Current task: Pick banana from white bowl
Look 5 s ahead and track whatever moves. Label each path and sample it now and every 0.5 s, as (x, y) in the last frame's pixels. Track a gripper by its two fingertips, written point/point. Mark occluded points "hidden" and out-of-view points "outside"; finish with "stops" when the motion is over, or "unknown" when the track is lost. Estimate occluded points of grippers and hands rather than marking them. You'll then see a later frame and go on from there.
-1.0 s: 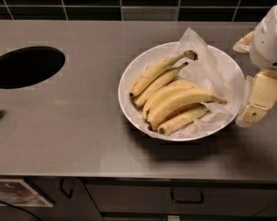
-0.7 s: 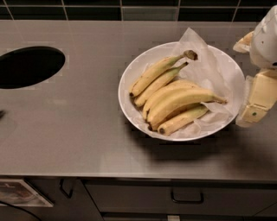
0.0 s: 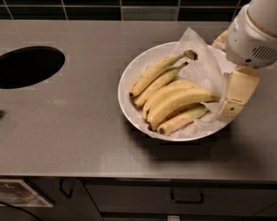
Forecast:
robot gripper: (213, 49)/(221, 120) (198, 57)/(207, 120) (184, 66)/(194, 120) (183, 71)/(192, 120) (182, 76)/(190, 121) (181, 79)/(188, 122) (180, 81)/(187, 122) (178, 79)/(185, 121) (175, 73)/(183, 116) (176, 73)/(184, 116) (178, 76)/(185, 117)

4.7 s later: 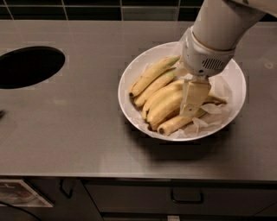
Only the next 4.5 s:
yellow banana: (180, 100) (180, 100) (180, 100) (179, 100) (178, 101) (176, 103) (174, 104) (177, 102) (184, 96) (190, 90)
robot gripper: (177, 74)/(184, 116) (178, 77)/(185, 117) (179, 81)/(185, 116) (180, 86)/(184, 109) (180, 89)/(182, 107) (178, 90)/(180, 108) (176, 92)/(179, 108) (178, 89)/(181, 105) (185, 81)/(189, 98) (192, 74)/(195, 92)

